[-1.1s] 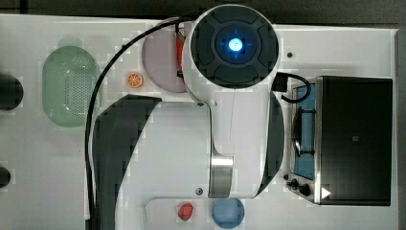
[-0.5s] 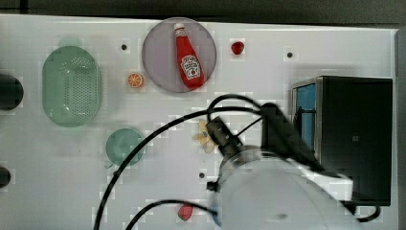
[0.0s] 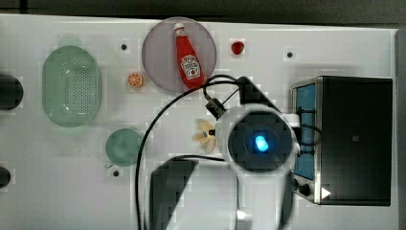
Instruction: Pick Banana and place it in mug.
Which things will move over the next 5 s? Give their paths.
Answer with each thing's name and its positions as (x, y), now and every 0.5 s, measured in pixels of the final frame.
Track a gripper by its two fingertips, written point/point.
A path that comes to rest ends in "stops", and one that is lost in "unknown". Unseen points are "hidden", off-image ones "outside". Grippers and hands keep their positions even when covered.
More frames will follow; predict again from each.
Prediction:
peeled yellow banana: (206, 135) (206, 135) (206, 135) (206, 135) hidden hidden (217, 144) (225, 141) hidden (123, 161) hidden
gripper: (246, 141)/(220, 114) (232, 155)/(205, 145) (232, 133)/(205, 129) (230, 143)/(205, 139) (220, 137)/(205, 136) (223, 132)/(211, 131) (234, 148)/(221, 145) (246, 141)/(227, 137) (175, 150)/(157, 145) (110, 151)/(95, 147) (114, 154)/(100, 147)

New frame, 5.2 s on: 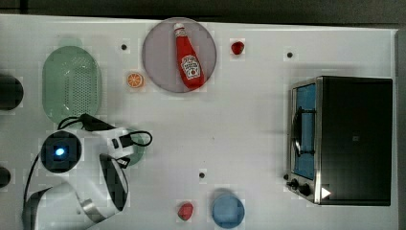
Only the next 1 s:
gripper: (120, 155)/(108, 149) (136, 159)/(114, 146) (131, 154)/(103, 140)

